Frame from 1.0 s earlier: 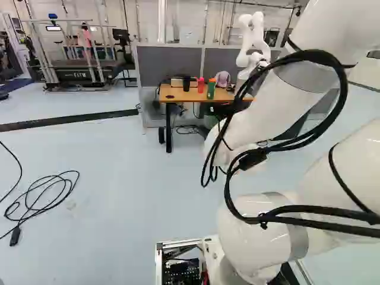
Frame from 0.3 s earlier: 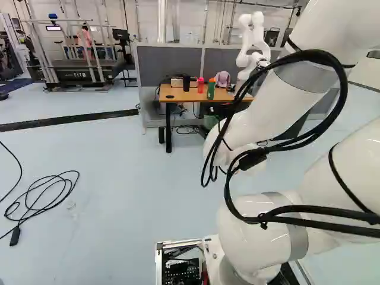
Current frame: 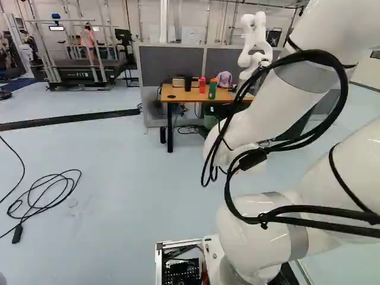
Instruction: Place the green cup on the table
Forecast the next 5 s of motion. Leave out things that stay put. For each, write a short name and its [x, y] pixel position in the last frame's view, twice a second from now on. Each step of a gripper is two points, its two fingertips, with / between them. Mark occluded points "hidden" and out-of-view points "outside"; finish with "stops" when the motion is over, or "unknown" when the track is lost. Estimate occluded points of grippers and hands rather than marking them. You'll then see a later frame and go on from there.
pale green cup: [214, 122] [214, 122] [214, 122] [214, 122] [214, 120] [214, 115] [214, 108] hidden hidden hidden hidden
black robot gripper: [204, 124]/[226, 124] [204, 124]/[226, 124] [204, 124]/[226, 124] [204, 124]/[226, 124] [204, 122]/[225, 122] [205, 117]/[225, 117] [205, 110]/[223, 110] [205, 105]/[222, 105] [205, 102]/[220, 102] [204, 103]/[219, 103] [204, 106]/[218, 106]

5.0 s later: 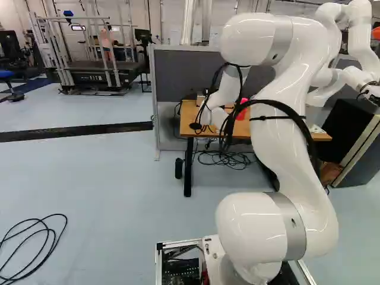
black robot gripper: [204, 106]/[218, 106] [204, 109]/[218, 109] [203, 110]/[219, 110] [201, 109]/[221, 109] [199, 107]/[224, 107] [199, 105]/[225, 105] [198, 107]/[226, 107] [198, 109]/[227, 109] [198, 112]/[228, 112] [198, 115]/[229, 115] [196, 119]/[230, 119]

